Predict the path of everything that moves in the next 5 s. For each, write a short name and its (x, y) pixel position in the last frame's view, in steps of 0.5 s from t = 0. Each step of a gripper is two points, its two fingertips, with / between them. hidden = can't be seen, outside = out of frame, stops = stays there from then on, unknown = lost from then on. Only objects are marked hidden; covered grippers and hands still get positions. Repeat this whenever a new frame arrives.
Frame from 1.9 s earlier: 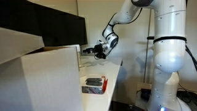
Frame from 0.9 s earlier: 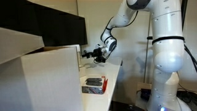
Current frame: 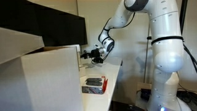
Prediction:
gripper: (80, 58)/(84, 58) (78, 58)/(83, 59) (76, 56)/(80, 57) (76, 58)/(80, 59) stops

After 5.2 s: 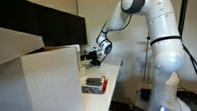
gripper: (77, 59)/(81, 60) (77, 59)/(81, 60) (77, 60)/(81, 60) (78, 60)/(82, 61) (81, 61)/(83, 62) (82, 62)/(82, 64) (84, 62)/(84, 64) (84, 62)/(84, 63) (82, 61)/(82, 62) (80, 60)/(81, 62) (79, 60)/(80, 62)

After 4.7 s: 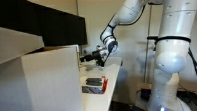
gripper: (80, 60)/(81, 62) (79, 60)/(80, 62) (79, 60)/(80, 61) (79, 59)/(80, 61) (79, 59)/(80, 60) (79, 58)/(79, 60) (78, 59)/(79, 61) (77, 58)/(78, 60) (77, 59)/(79, 61) (77, 59)/(79, 61) (76, 60)/(78, 62)

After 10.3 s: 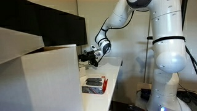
white box with QR code label: (63, 49) (64, 48) (64, 47) (64, 45) (64, 44) (64, 43) (65, 44) (67, 46) (71, 45) (74, 44) (77, 44)
plain white box: (64, 56) (65, 55) (65, 54) (65, 52) (65, 51) (65, 50) (66, 51) (68, 52) (72, 52) (75, 51) (78, 50)
plain white box: (66, 63) (66, 62) (66, 61) (66, 59) (66, 57) (65, 56) (66, 58) (69, 59) (73, 58) (75, 57) (78, 57)
gripper: (74, 59)/(76, 61) (74, 59)/(76, 61) (75, 58)/(77, 60) (75, 56)/(77, 58) (75, 55)/(76, 57) (75, 54)/(76, 56) (75, 56)/(77, 58) (77, 56)/(79, 58) (80, 56)/(82, 57) (82, 53)/(84, 54) (84, 53)/(87, 54)

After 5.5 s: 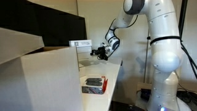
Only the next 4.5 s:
white box with QR code label: (80, 43) (83, 43) (86, 43) (88, 43) (90, 45) (92, 45) (89, 47) (90, 47) (93, 47) (96, 47)
plain white box: (81, 50) (84, 49) (87, 49) (89, 49) (90, 51) (92, 51) (90, 52) (90, 53) (94, 52) (97, 52)
plain white box: (81, 56) (84, 55) (87, 55) (89, 55) (91, 56) (92, 56) (90, 58) (91, 58) (94, 57) (97, 56)
gripper: (87, 54)/(90, 55) (91, 53)/(94, 54) (94, 52)/(98, 53) (94, 53)/(98, 54) (95, 54)/(99, 55) (96, 54)/(100, 55) (94, 55)/(98, 56) (94, 55)/(98, 56) (98, 55)/(102, 55) (101, 54)/(105, 55)

